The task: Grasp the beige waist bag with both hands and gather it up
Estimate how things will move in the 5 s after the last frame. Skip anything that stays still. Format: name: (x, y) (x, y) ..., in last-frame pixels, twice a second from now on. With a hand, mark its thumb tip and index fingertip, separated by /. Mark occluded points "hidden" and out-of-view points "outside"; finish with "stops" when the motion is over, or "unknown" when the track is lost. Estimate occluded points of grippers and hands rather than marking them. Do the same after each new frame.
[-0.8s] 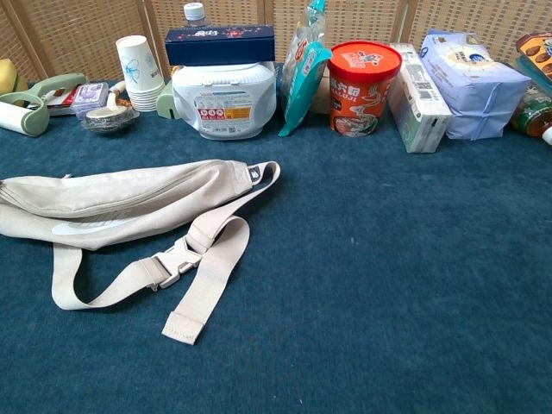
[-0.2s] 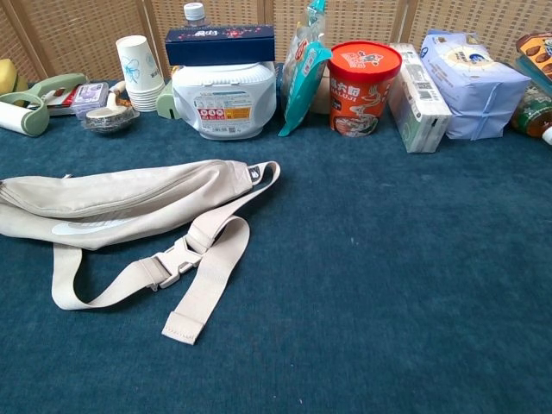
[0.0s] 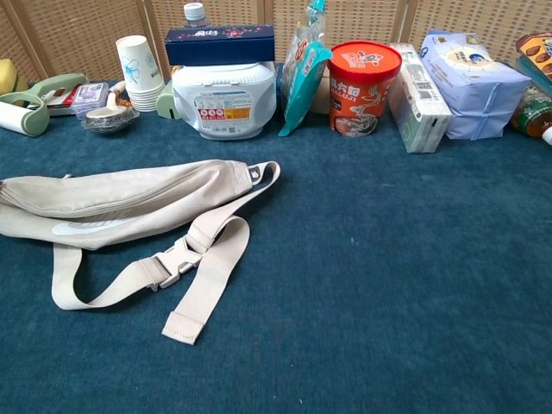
beige waist bag: (129, 223) (129, 223) (129, 223) (127, 218) (136, 194) (179, 185) (253, 192) (326, 192) (358, 190) (373, 181) (392, 174)
left robot hand: outside (0, 226)/(51, 142) (14, 243)/(79, 159) (20, 227)/(55, 169) (38, 197)/(66, 142) (114, 181)/(142, 122) (217, 191)/(243, 126) (298, 194)/(325, 122) (339, 195)/(362, 119) (345, 194)/(365, 114) (313, 196)/(371, 80)
right robot hand: outside outside outside outside outside (550, 198)/(519, 72) (549, 212)/(491, 82) (508, 240)/(438, 108) (474, 251)/(411, 116) (480, 223)/(440, 141) (502, 205)/(461, 126)

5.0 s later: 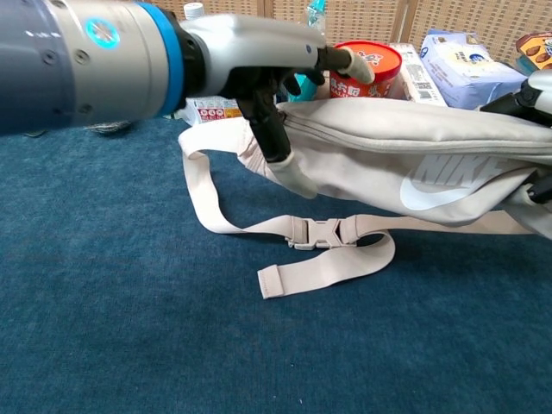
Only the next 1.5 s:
beige waist bag: (392, 174) (416, 167) (424, 164) (430, 162)
left robot hand: (313, 196)/(371, 80) (158, 99)/(216, 0) outside outside
right robot hand: (502, 205)/(461, 126) (530, 190)/(489, 110) (540, 183)/(499, 105) (547, 179)/(505, 102)

